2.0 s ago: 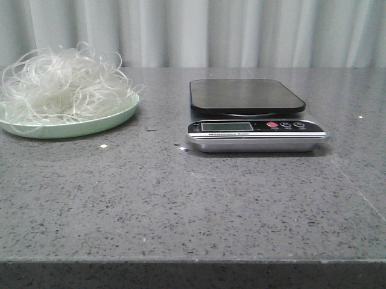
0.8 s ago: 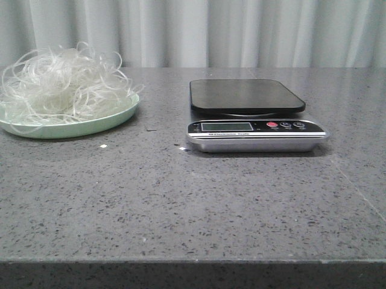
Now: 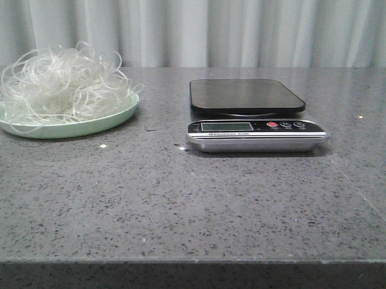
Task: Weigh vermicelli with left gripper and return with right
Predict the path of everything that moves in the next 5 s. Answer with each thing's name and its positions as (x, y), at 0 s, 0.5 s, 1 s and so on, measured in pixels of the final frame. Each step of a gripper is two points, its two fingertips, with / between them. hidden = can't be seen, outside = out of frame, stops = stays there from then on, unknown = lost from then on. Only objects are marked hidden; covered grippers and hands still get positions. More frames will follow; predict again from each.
left gripper: outside outside outside (62, 35)/(23, 33) (70, 61)/(42, 60) (76, 82)/(58, 81) (72, 79)/(58, 78) outside outside outside outside

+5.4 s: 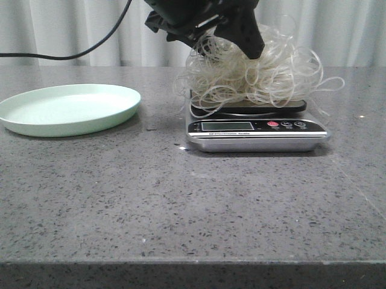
left gripper: (256, 57)/(221, 55) (217, 32)/(176, 33) outside outside outside outside outside outside outside outside outside
right gripper: outside outside outside outside outside outside outside outside (266, 5)/(296, 0) (245, 30)/(274, 31) (242, 68)/(268, 67)

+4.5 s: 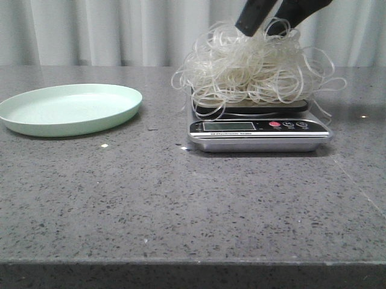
white vermicelli bundle: (250, 66) (250, 70) (249, 57) (247, 7) hidden hidden (69, 71) (70, 84) (72, 86) stops
right gripper: (243, 33)/(272, 34) (243, 70)/(267, 69) (250, 65)/(264, 64) outside outside outside (57, 51)/(73, 50) (56, 46)/(88, 41) (66, 22)/(95, 19) outside outside

